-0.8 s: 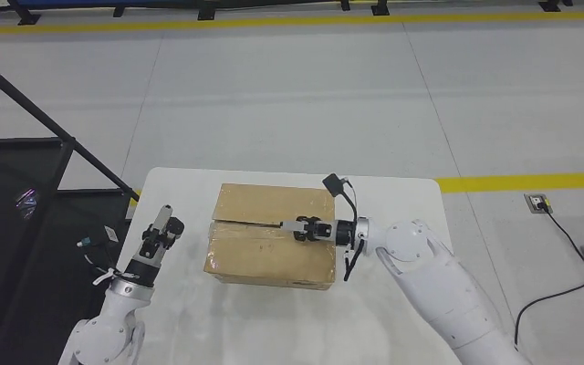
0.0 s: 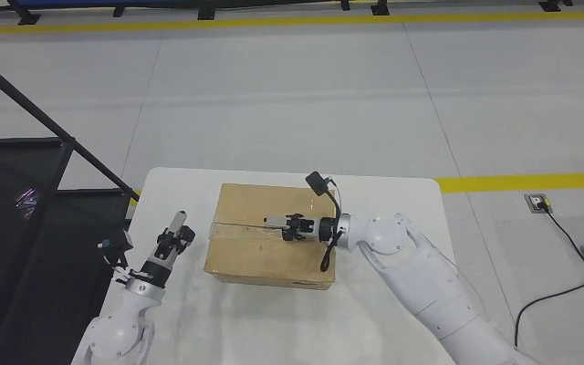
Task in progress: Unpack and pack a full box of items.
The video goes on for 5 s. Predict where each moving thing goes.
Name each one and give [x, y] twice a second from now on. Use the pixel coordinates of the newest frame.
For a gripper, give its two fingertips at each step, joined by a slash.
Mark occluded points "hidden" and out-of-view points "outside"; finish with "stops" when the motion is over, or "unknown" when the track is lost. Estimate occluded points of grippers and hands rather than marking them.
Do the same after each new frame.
brown cardboard box: [273, 236] [275, 236] [277, 236] [283, 235] [286, 235] [287, 235] stops
robot's left gripper: [185, 229]/[182, 213] [198, 236]/[198, 217] [208, 238]/[209, 220] [218, 238]/[219, 222] [205, 233]/[202, 216] [195, 229]/[189, 211] [192, 229]/[185, 211] [193, 231]/[186, 213] stops
robot's right gripper: [266, 219]/[285, 228] [247, 218]/[268, 228] [228, 218]/[251, 228] [216, 215]/[240, 228] [225, 219]/[246, 232] [247, 220]/[266, 232] [272, 222]/[288, 229] [280, 225]/[297, 228] [283, 222]/[311, 228] [309, 213]/[334, 224] [322, 212]/[342, 221]

